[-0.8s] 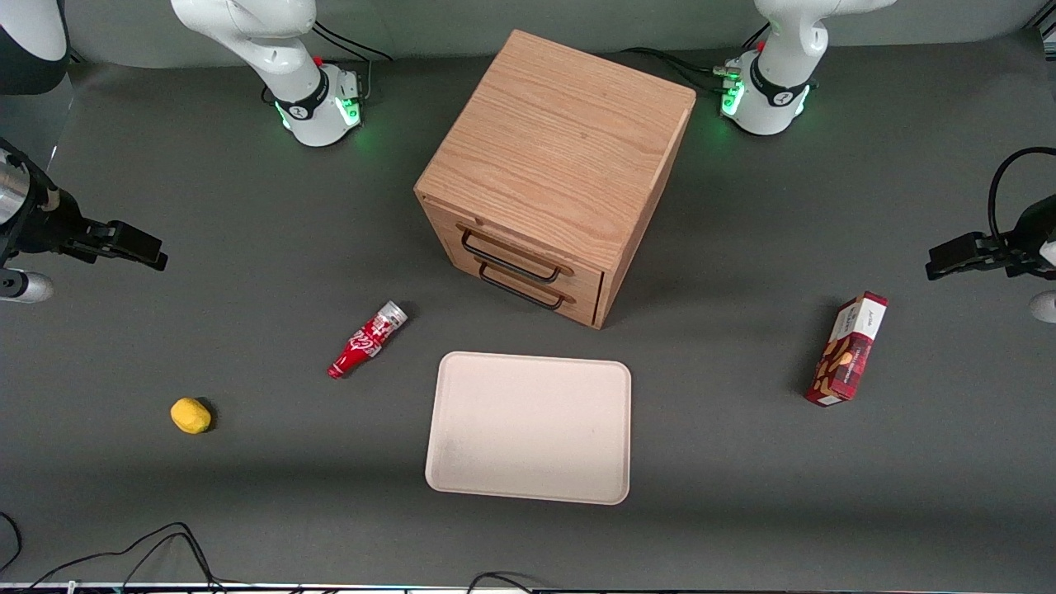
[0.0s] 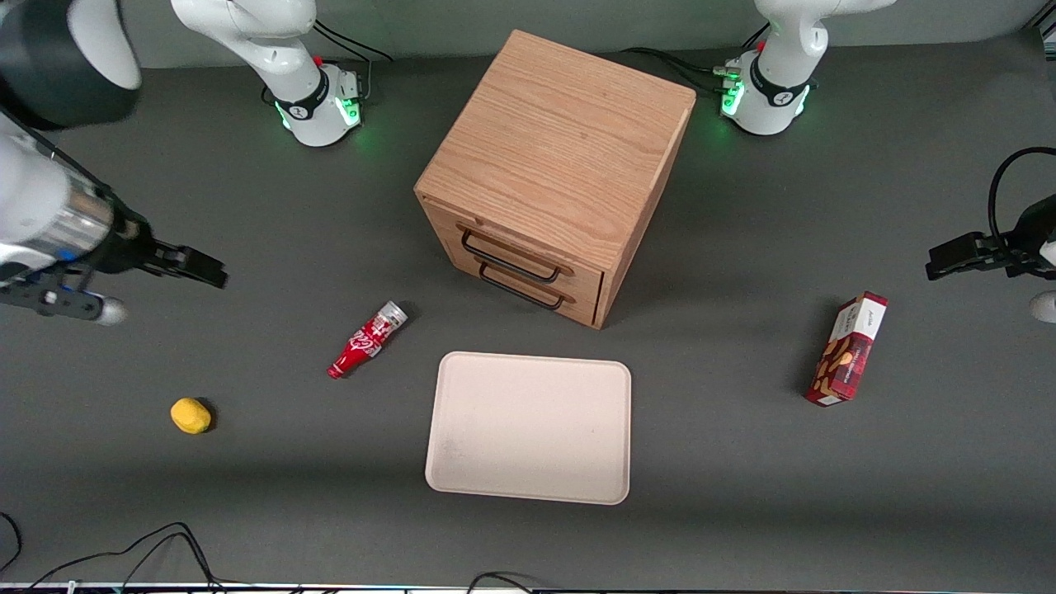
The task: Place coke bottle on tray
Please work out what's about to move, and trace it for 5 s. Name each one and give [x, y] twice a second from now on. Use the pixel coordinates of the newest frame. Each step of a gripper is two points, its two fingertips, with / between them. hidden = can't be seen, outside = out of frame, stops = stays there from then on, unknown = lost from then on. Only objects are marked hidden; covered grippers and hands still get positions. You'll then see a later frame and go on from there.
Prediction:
red coke bottle: [368, 338] [368, 338] [368, 338] [368, 338] [368, 338] [368, 340] [361, 347] [334, 368] [386, 390] [435, 410] [448, 418]
gripper: [166, 271]/[222, 282] [298, 296]/[337, 320] [339, 318]/[369, 347] [353, 323]/[379, 353] [356, 325]/[382, 354] [364, 333]/[379, 350] [362, 340]/[378, 357] [319, 360]/[342, 376] [327, 389]/[356, 397] [428, 409]/[455, 410] [440, 417]/[464, 419]

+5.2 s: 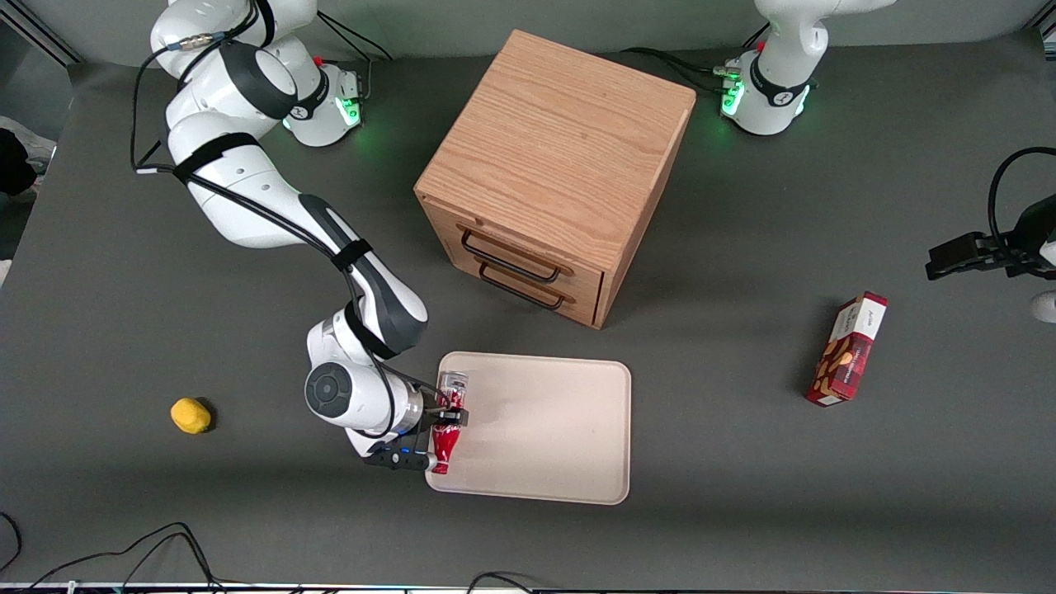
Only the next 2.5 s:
red coke bottle: [447, 422] [464, 422] [480, 424] [495, 426] [508, 427] [515, 427]
gripper: [440, 419]/[464, 421] [430, 424]/[471, 427] [338, 425]/[385, 431] [195, 372]/[253, 378] [112, 267]/[170, 273] [104, 240]/[162, 246]

